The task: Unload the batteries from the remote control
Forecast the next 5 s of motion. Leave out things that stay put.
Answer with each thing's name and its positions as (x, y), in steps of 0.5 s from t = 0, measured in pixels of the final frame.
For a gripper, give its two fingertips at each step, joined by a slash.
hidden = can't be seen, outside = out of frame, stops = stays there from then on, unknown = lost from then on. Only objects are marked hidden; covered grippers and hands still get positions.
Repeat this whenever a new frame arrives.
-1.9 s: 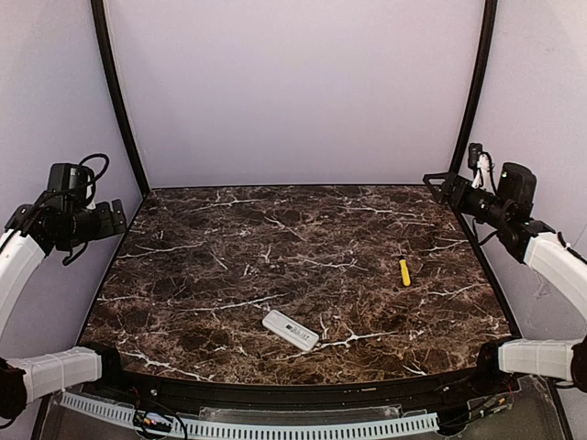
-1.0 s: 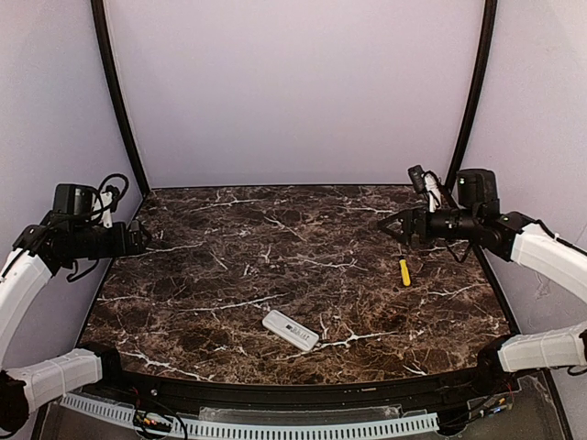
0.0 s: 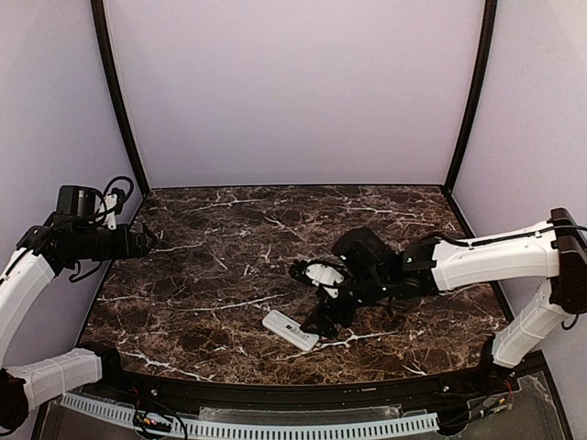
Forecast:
white remote control: (290, 330) (290, 330) (290, 330) (290, 330) (289, 330) (292, 297) (284, 265) (276, 267) (271, 269) stops
left gripper: (158, 241)/(150, 235) (158, 241)/(150, 235) (158, 241)/(150, 235) (158, 241)/(150, 235) (160, 242)/(152, 236) (170, 240)/(164, 233) (197, 238)/(193, 233) (231, 250)/(231, 243) (255, 260)/(258, 252) (260, 266)/(262, 256) (261, 266)/(263, 257)
right gripper: (301, 330)/(314, 319) (295, 342)/(310, 327) (293, 349)/(310, 332) (295, 347)/(308, 333) (296, 345)/(306, 331) (301, 314)/(310, 300) (296, 285)/(305, 270) (288, 286)/(296, 270) (283, 287)/(290, 270) stops

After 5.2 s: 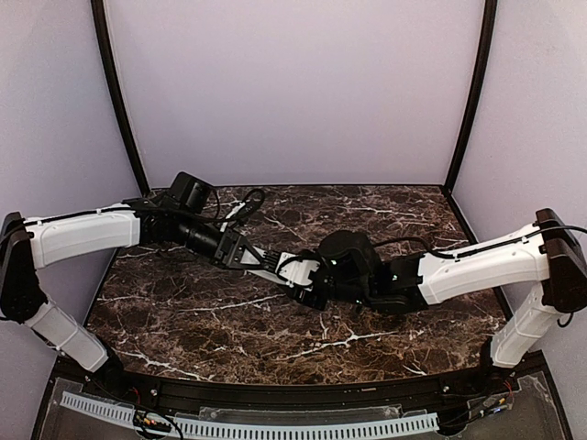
white remote control: (271, 268) (256, 246) (237, 212) (251, 190) (272, 207) (268, 205) (266, 204) stops
small white battery cover: hidden hidden (253, 215) (267, 193) (288, 208) (284, 204) stops
left gripper: (261, 266)/(263, 258) (254, 248)/(255, 241) (240, 216)/(240, 210) (254, 195)/(254, 189) (272, 209)/(272, 204) (267, 207)/(267, 202) stops
right gripper: (283, 287)/(290, 270) (282, 273)/(300, 245) (292, 237)/(314, 219) (297, 194)/(320, 184) (304, 169)/(309, 165) (287, 174)/(291, 169) (279, 181)/(282, 176) (275, 185)/(277, 180) (272, 189)/(275, 184) (268, 191)/(271, 186) (265, 196)/(268, 191)

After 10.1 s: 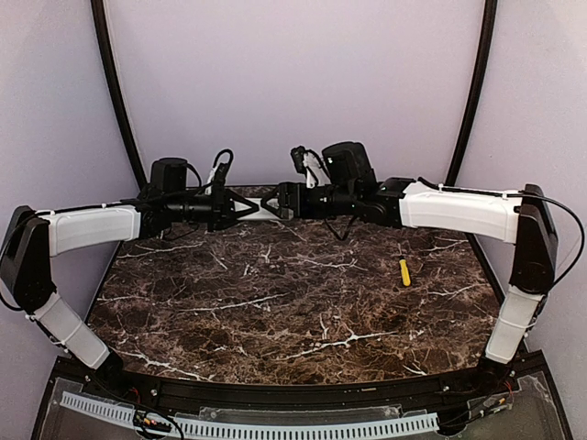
small white battery cover: (274, 206) (274, 205) (273, 203) (272, 202) (272, 199) (272, 202) (272, 210) (272, 215) stops
left gripper: (259, 210)/(259, 205) (257, 208)/(257, 204) (256, 207)/(256, 202) (255, 206)/(255, 201) (254, 203)/(254, 199) (253, 205)/(253, 201) (254, 213)/(254, 209) (254, 218)/(254, 213) stops
right gripper: (260, 203)/(262, 199) (272, 199)/(270, 192) (284, 202)/(274, 189) (283, 200)/(277, 188) (283, 197)/(281, 184) (284, 200)/(282, 187) (284, 209)/(281, 193) (283, 214)/(280, 197) (283, 218)/(279, 201) (281, 218)/(275, 204) (280, 217)/(271, 206)

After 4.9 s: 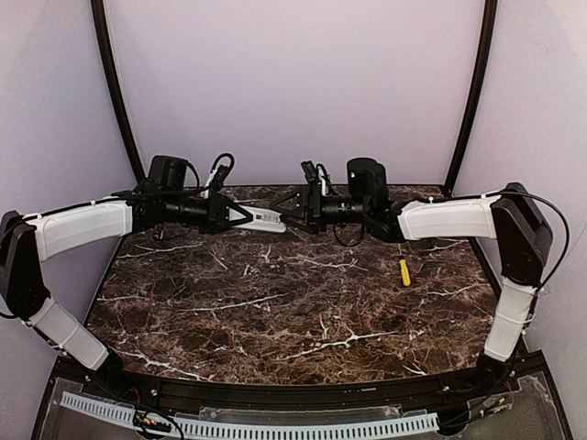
white remote control: (252, 218) (253, 217) (248, 215) (248, 212) (250, 207) (252, 209) (255, 212) (266, 232) (280, 273) (289, 290) (287, 296)
small white battery cover: (270, 218) (269, 216) (265, 215) (267, 215) (288, 226) (369, 280) (386, 280) stops
left gripper: (253, 220)/(253, 215) (253, 218)/(253, 213) (248, 217)/(248, 213) (248, 215)/(248, 210) (249, 211)/(249, 206) (251, 212)/(251, 207) (254, 214)/(254, 210) (265, 234)/(265, 229) (279, 274)/(279, 268) (288, 291)/(289, 286) (288, 297)/(289, 291)
right gripper: (280, 217)/(271, 206) (280, 216)/(272, 202) (276, 215)/(271, 196) (273, 219)/(269, 200) (266, 230)/(264, 211) (262, 238)/(259, 220) (277, 228)/(270, 216) (306, 220)/(309, 215) (325, 240)/(328, 235) (331, 248)/(334, 243) (335, 251)/(338, 245)

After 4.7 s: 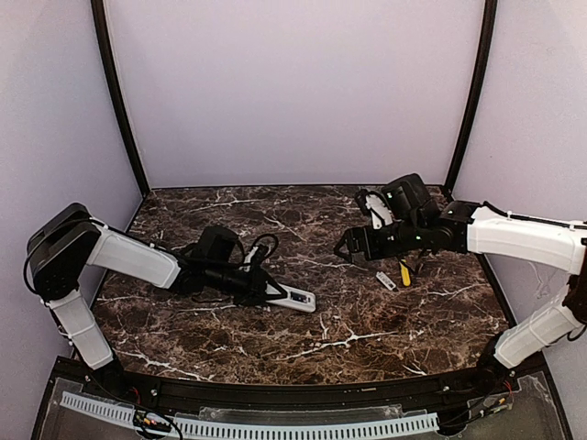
yellow-handled screwdriver: (404, 269) (404, 269) (404, 269) (404, 269) (404, 269) hidden hidden hidden hidden (381, 219) (349, 229)
left gripper: (287, 297)/(288, 291) (286, 297)/(287, 292) (278, 300)/(277, 292) (271, 299)/(269, 287) (263, 286)/(269, 275) (254, 262)/(264, 247) (245, 245)/(260, 226) (245, 248)/(261, 229) (245, 239)/(261, 223) (258, 232)/(267, 222) (268, 230)/(274, 223)
right gripper: (333, 251)/(337, 246) (337, 251)/(341, 246) (347, 257)/(351, 249) (364, 266)/(368, 254) (383, 277)/(388, 264) (391, 280)/(401, 272) (398, 281)/(412, 279) (399, 279)/(409, 277) (401, 274)/(411, 272) (388, 244)/(395, 241) (357, 246)/(364, 241)

